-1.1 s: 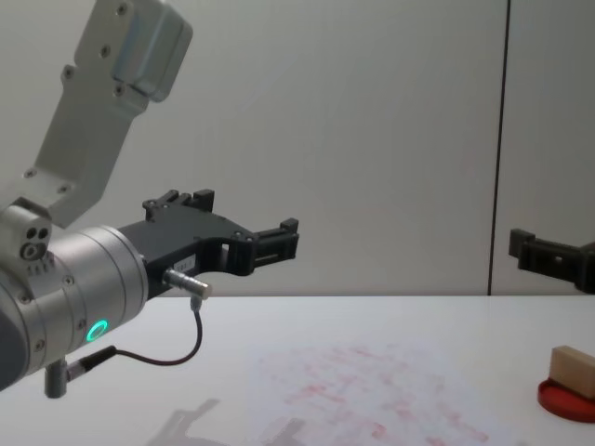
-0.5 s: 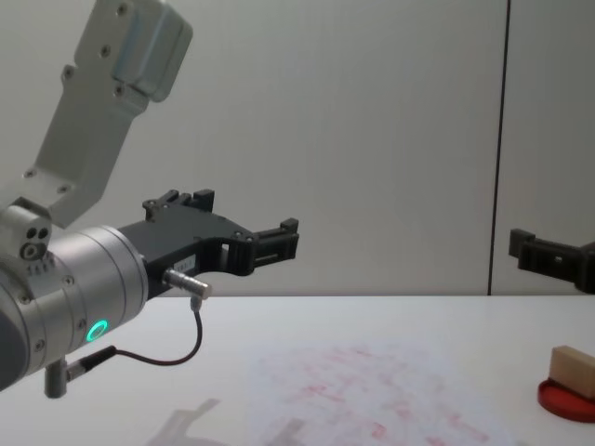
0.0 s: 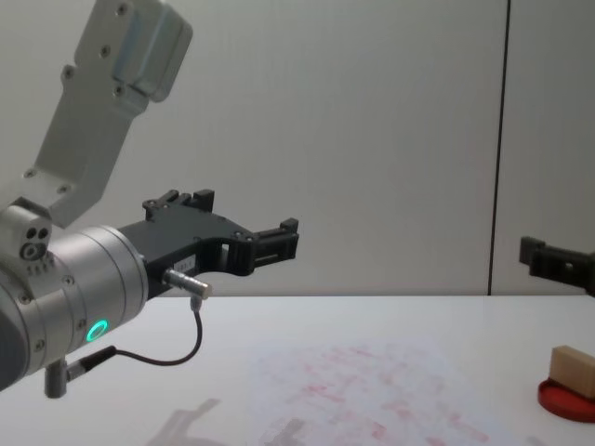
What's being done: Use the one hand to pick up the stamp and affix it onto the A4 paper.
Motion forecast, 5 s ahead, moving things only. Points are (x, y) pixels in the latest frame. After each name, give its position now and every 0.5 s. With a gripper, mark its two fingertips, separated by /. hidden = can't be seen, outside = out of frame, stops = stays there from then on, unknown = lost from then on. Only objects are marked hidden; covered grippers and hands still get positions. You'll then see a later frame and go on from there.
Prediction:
wooden stamp: (577, 375) (577, 375) (577, 375) (577, 375) (577, 375) (573, 372) (561, 356) (509, 338) (456, 343) (430, 372) (415, 394)
right gripper: (524, 250)/(593, 237) (555, 302)/(593, 287) (566, 330)/(593, 311) (559, 354)/(593, 332) (550, 371)/(593, 351) (553, 367)/(581, 360) (547, 349)/(568, 343) (496, 332)/(518, 325) (442, 337)/(464, 330) (416, 365)/(438, 358) (400, 388)/(421, 378)

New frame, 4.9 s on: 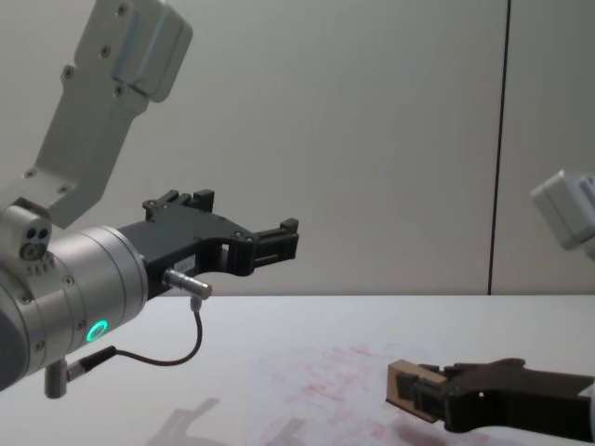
wooden stamp: (416, 391) (412, 406) (412, 414) (414, 416) (417, 412) (429, 381) (475, 318) (535, 312) (575, 348) (578, 368) (577, 373)
right gripper: (401, 385)/(422, 375) (396, 399)/(417, 389) (396, 408)/(417, 397) (398, 412)/(420, 400) (402, 408)/(423, 397) (415, 375)/(436, 365) (460, 312)/(483, 305) (522, 306)/(544, 298) (562, 342)/(585, 335) (566, 361)/(589, 355) (555, 349)/(591, 338)

